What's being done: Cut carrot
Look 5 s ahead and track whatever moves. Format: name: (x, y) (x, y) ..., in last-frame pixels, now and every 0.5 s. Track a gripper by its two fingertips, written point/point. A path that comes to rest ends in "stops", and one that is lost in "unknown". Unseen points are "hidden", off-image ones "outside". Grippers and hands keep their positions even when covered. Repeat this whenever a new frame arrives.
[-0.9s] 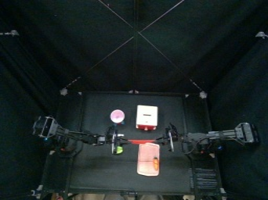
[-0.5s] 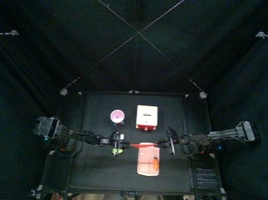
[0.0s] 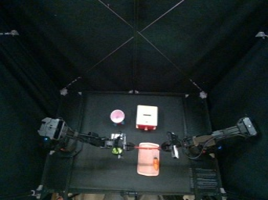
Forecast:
red toy knife: (148, 148) (150, 149) (152, 152) (154, 158) (155, 161) (156, 163) stops
robot's left gripper: (137, 147)/(136, 150) (138, 149)/(138, 152) (140, 152)/(140, 155) (142, 158)/(141, 161) (144, 161)/(143, 164) (146, 163)/(145, 166) stops
robot's right gripper: (160, 151)/(160, 151) (161, 150)/(161, 149) (164, 155)/(164, 155) (166, 162)/(166, 161) (167, 166)/(167, 165) (169, 167)/(169, 167) stops

